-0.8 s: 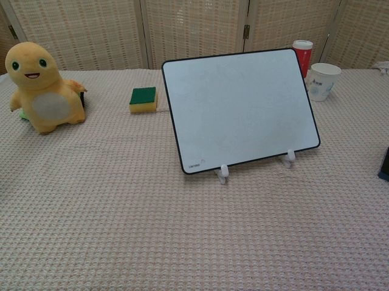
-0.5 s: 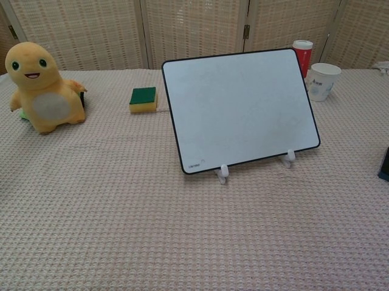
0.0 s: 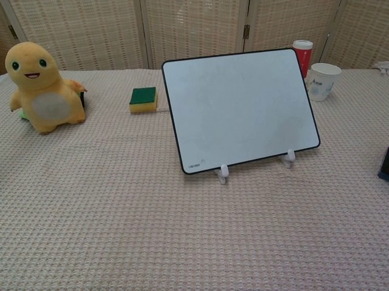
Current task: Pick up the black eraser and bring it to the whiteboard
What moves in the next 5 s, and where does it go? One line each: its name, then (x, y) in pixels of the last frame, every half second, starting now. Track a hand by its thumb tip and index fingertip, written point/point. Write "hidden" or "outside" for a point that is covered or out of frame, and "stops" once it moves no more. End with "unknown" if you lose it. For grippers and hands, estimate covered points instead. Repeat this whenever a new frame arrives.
black eraser: (387, 164) (387, 164) (387, 164) (387, 164) (388, 167) (388, 161) (368, 133) (319, 95) (285, 80) (276, 79) (276, 80)
five-fingered robot hand: outside outside outside (388, 171)/(386, 142) (388, 172)/(387, 146) (388, 167)/(387, 142) (377, 142)/(367, 111) (337, 106)/(317, 70) (301, 91)/(281, 57) (292, 89)/(269, 53) (294, 91)/(260, 37)

